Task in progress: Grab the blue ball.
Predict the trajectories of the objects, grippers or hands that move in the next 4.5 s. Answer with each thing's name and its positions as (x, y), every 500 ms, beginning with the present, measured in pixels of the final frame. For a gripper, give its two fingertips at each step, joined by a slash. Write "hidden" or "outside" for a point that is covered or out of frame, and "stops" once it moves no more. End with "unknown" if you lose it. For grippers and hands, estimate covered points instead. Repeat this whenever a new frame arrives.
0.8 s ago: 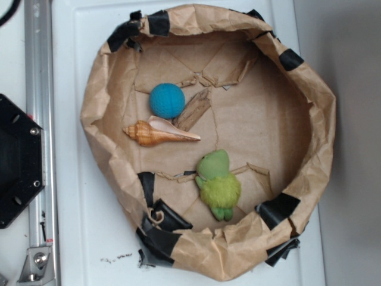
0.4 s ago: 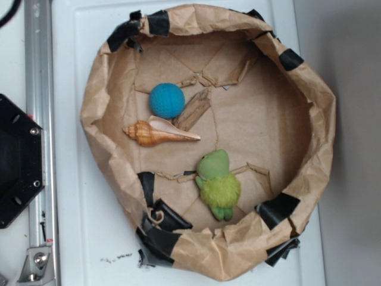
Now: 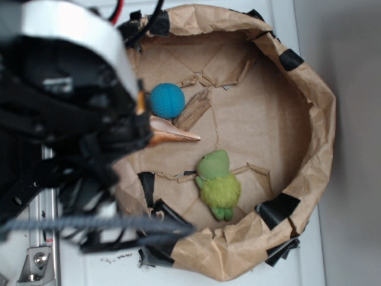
blue ball: (167, 101) hidden (167, 101) (167, 101) (171, 98) (177, 95) (184, 95) (187, 96) (184, 97) (181, 102)
brown piece of wood: (193, 111) hidden (193, 111) hidden hidden hidden (211, 111) (213, 111) (208, 109) (205, 108)
black robot gripper: (104, 173)/(116, 101) (150, 153)/(156, 81) (189, 134)/(195, 73) (186, 123)/(198, 72) (178, 120)/(192, 71) (175, 116)/(189, 68) (188, 115)/(202, 68) (200, 115)/(213, 71) (195, 116)/(207, 75) (190, 120)/(202, 80)

